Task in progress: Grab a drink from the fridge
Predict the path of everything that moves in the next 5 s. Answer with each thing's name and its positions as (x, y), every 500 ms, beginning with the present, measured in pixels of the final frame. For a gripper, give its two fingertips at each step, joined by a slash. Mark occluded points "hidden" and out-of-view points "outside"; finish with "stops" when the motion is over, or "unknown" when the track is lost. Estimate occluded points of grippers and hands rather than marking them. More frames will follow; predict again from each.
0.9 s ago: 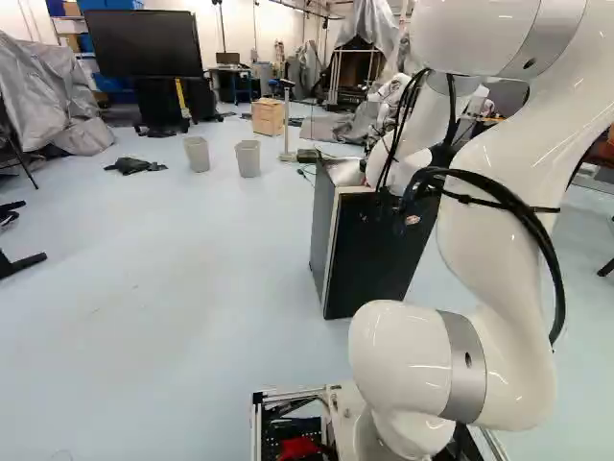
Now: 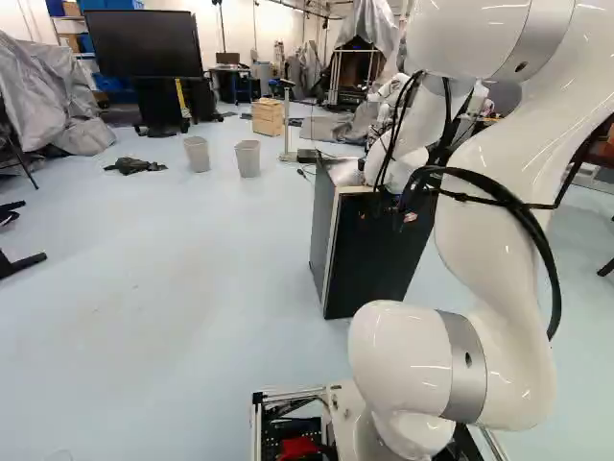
robot's right gripper: (362, 215)/(395, 209) (365, 220)/(400, 215) (367, 218)/(404, 217) (362, 207)/(400, 203) (357, 188)/(394, 183) (356, 170)/(394, 168) (358, 166)/(394, 169) (353, 168)/(387, 171) (362, 168)/(375, 170) (364, 162)/(376, 163) (365, 157)/(377, 158)

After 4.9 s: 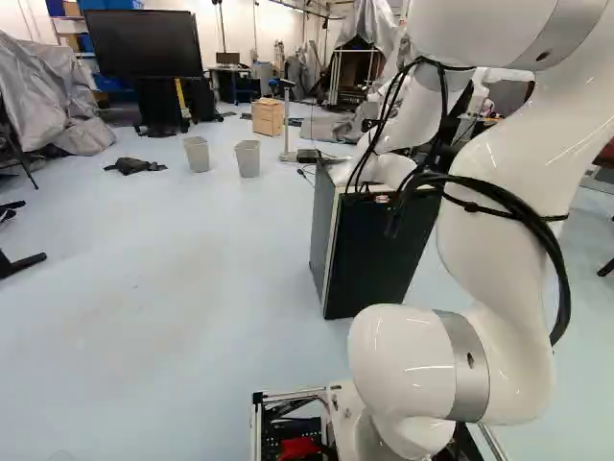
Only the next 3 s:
red drink can: hidden hidden hidden hidden (343, 193) (342, 203) (342, 206)
robot's right gripper: (365, 157)/(377, 158) (362, 158)/(374, 159) (355, 164)/(368, 164) (344, 175)/(358, 175) (335, 190)/(349, 190) (331, 201)/(345, 200) (329, 205)/(344, 204)

